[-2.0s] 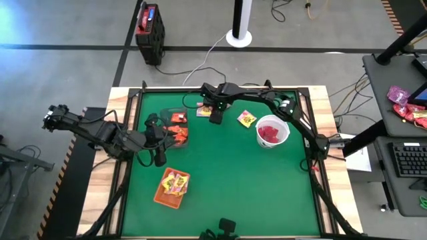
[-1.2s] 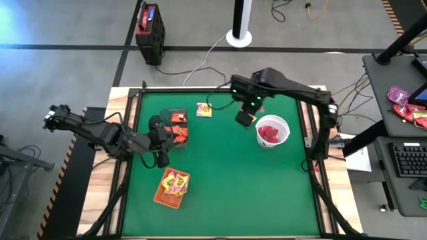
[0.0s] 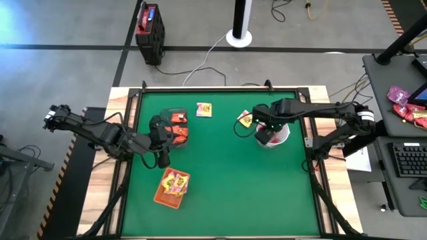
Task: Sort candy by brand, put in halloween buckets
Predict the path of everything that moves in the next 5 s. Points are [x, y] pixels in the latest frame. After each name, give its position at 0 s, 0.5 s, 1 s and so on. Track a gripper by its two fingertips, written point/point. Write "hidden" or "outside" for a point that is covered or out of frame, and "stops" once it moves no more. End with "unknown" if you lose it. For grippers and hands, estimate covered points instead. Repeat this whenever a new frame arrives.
yellow and pink candy packet: [247, 119] [247, 119] [247, 119] [246, 119] [246, 120] [240, 124] [209, 148] [182, 173] [171, 182] stops
robot's left gripper: [181, 136]/[182, 142] [182, 136]/[183, 142] [182, 136]/[183, 142] [182, 136]/[183, 142] [182, 136]/[183, 142] [182, 136]/[183, 142] [181, 137]/[182, 143] [176, 127]/[178, 133] [178, 129]/[180, 135] [181, 131]/[183, 137] [183, 130]/[185, 136]
robot's right gripper: [267, 132]/[272, 127] [237, 117]/[242, 111] [238, 119]/[242, 112] [239, 122]/[243, 115] [240, 126]/[243, 119] [239, 123]/[239, 123] [203, 147]/[203, 147] [180, 178]/[180, 178] [175, 181]/[174, 176] [185, 190]/[181, 181] [217, 167]/[216, 157]

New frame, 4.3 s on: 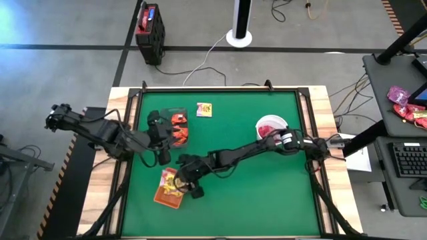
yellow and pink candy packet: [204, 110] [204, 110] [204, 110] [204, 110] [204, 110] [204, 110] [204, 108] [204, 108] [204, 108] [194, 138] [184, 165]
robot's left gripper: [180, 130]/[182, 137] [181, 131]/[182, 137] [196, 126]/[197, 132] [209, 111]/[210, 116] [209, 106]/[210, 111] [209, 108]/[210, 113] [207, 108]/[209, 112] [208, 110]/[209, 113] [214, 113]/[214, 113] [202, 132]/[202, 132] [179, 186]/[179, 186]
robot's right gripper: [178, 188]/[175, 180] [207, 180]/[204, 171] [226, 158]/[226, 148] [232, 155]/[232, 145] stops

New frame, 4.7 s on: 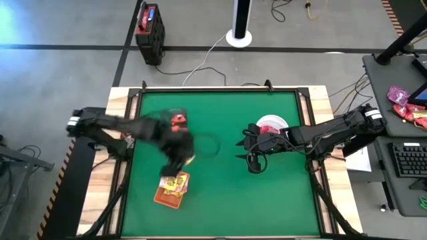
yellow and pink candy packet: [187, 158] [183, 170] [179, 181] stops
robot's left gripper: [187, 159]/[187, 159] [178, 185]/[178, 186] [175, 184]/[174, 190] [171, 164]/[169, 169] [159, 141]/[159, 142] [163, 135]/[163, 135] [167, 133]/[167, 134] stops
robot's right gripper: [235, 155]/[235, 146] [234, 155]/[234, 146] [234, 156]/[234, 146] [238, 150]/[238, 139] [257, 137]/[256, 126] [275, 148]/[274, 137] [275, 152]/[272, 141] stops

